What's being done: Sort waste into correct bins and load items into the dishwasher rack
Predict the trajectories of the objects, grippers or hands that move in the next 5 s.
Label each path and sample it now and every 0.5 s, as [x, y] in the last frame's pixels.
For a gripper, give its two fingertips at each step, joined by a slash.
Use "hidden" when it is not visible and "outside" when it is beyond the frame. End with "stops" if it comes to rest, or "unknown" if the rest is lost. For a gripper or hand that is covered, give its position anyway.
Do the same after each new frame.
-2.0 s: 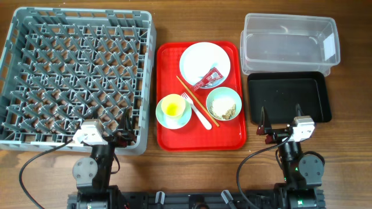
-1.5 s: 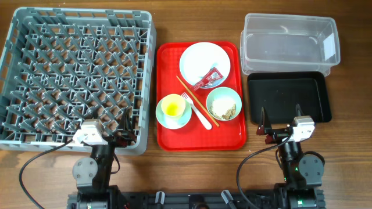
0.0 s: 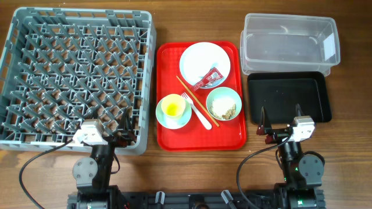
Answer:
crumpled white napkin: [201, 66] [201, 66] [201, 66] [201, 66] [201, 66] [201, 66] [201, 66] hidden [263, 49] [264, 46] [266, 45]
robot's left gripper: [97, 111]/[126, 110] [96, 111]/[125, 110] [98, 114]/[126, 111] [96, 104]/[124, 96] stops
robot's right gripper: [264, 107]/[295, 105] [264, 107]/[295, 105] [262, 108]/[292, 107] [260, 90]/[290, 92] [248, 87]/[274, 90] [208, 42]/[236, 38] [192, 60]/[212, 61] [201, 71]/[204, 71] [259, 25]/[274, 34] [214, 44]/[237, 53] [197, 73]/[215, 80]

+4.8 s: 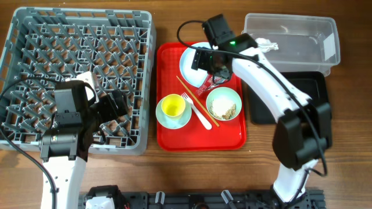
red wrapper: [210, 82] [207, 81] [207, 82] [207, 84] hidden hidden hidden [271, 57] stops
pale green bowl: [224, 104] [224, 104] [224, 104] [224, 104] [224, 104] [224, 104] [224, 104] [224, 104] [224, 104] [224, 106] [246, 93]
rice and food scraps: [224, 108] [224, 108] [224, 108] [224, 108] [224, 108] [224, 108] [224, 108] [224, 108] [224, 108] [223, 110] [246, 98]
robot's right gripper: [196, 64]/[216, 71] [200, 77]/[212, 81] [202, 78]/[212, 82] [203, 79]/[210, 82] [210, 79]/[210, 79] [272, 23]/[285, 35] [253, 54]/[272, 61] [203, 96]/[222, 94] [200, 106]/[210, 107] [206, 104]/[206, 105] [222, 84]/[222, 84]

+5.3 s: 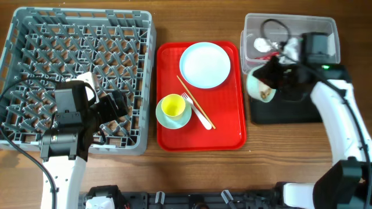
pale green bowl: [263, 84] [260, 83] [281, 76] [276, 80] [254, 74] [219, 49] [207, 70] [207, 77] stops
rice and food scraps: [263, 89] [267, 94] [273, 95] stops
yellow cup: [173, 107] [173, 107] [173, 107] [173, 107] [173, 107] [173, 107] [173, 107] [173, 107] [175, 107] [179, 101] [187, 75]
robot's left gripper: [96, 105]/[125, 96] [96, 106]/[125, 97] [96, 106]/[125, 97] [96, 106]/[125, 97] [96, 106]/[125, 97] [96, 106]/[125, 97] [96, 106]/[125, 97] [96, 106]/[125, 97] [96, 106]/[125, 97] [96, 106]/[125, 97] [130, 80]/[151, 80]
robot's right gripper: [254, 74]/[254, 74] [263, 73]/[263, 74] [293, 64]/[293, 64] [283, 74]/[283, 74] [261, 66]/[261, 66] [210, 55]/[210, 55] [192, 76]/[192, 76] [181, 84]/[193, 83] [181, 102]/[193, 101] [188, 108]/[188, 108] [196, 76]/[196, 76]

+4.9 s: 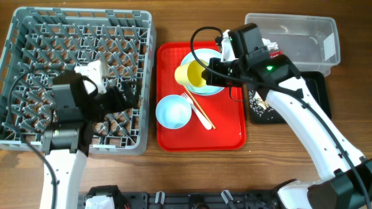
yellow cup: [191, 74] [170, 79] [168, 82] [169, 82] [169, 79] [174, 75] [182, 69] [171, 52] stops
robot's left gripper: [118, 87]/[142, 83] [157, 74]/[162, 89] [169, 79]/[168, 98] [169, 79]/[168, 96] [169, 78]/[169, 93] [168, 75]/[170, 88] [163, 74]/[170, 82] [156, 75]/[167, 80] [137, 84]/[155, 83] [113, 89]/[134, 85] [113, 90]/[134, 85]
robot's right gripper: [202, 75]/[202, 75] [180, 80]/[180, 80] [178, 83]/[178, 83] [178, 84]/[178, 84] [178, 83]/[178, 83] [177, 82]/[180, 83] [180, 82]/[189, 84] [185, 78]/[195, 80] [189, 49]/[208, 44] [190, 22]/[213, 15] [174, 40]/[191, 31]

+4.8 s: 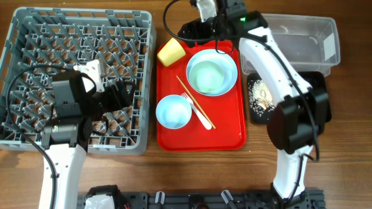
yellow cup: [171, 52] [171, 52] [171, 56] [170, 60] [174, 62] [183, 62] [202, 61] [220, 78] [215, 83] [205, 84] [190, 91]
robot's left gripper: [113, 89]/[134, 85] [113, 90]/[134, 86] [113, 90]/[134, 86] [113, 90]/[134, 86] [113, 90]/[134, 86] [113, 90]/[135, 86] [124, 80]/[146, 80] [141, 78]/[157, 85] [142, 78]/[157, 86] [158, 78]/[170, 89] [181, 80]/[188, 100]
robot's right gripper: [179, 36]/[198, 27] [172, 47]/[188, 39] [164, 60]/[176, 54] [168, 62]/[176, 62] [166, 64]/[168, 65] [173, 63]/[174, 63] [197, 54]/[197, 54] [213, 76]/[213, 76] [229, 79]/[229, 79] [209, 85]/[209, 85] [192, 95]/[192, 95]

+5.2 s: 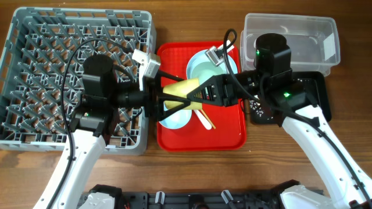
yellow cup: [183, 95] [184, 95] [185, 96] [172, 88] [149, 88] [121, 92] [93, 97] [95, 98] stops
robot's left gripper: [184, 83]/[189, 102] [185, 87]/[187, 101] [186, 89]/[187, 101] [180, 89]/[184, 98] [126, 97]/[139, 93] [86, 101]/[103, 95] [81, 98]/[97, 91] [79, 103]/[106, 92] [127, 86]/[156, 84] [180, 111]/[202, 118] [189, 124]/[192, 125]
robot's right gripper: [188, 98]/[188, 98] [188, 96]/[188, 96] [188, 96]/[188, 95] [187, 90]/[188, 90] [203, 96]/[209, 98] [237, 99]/[248, 101] [238, 100]/[250, 101] [232, 99]/[256, 102] [238, 94]/[268, 103] [256, 92]/[286, 106] [256, 92]/[285, 107]

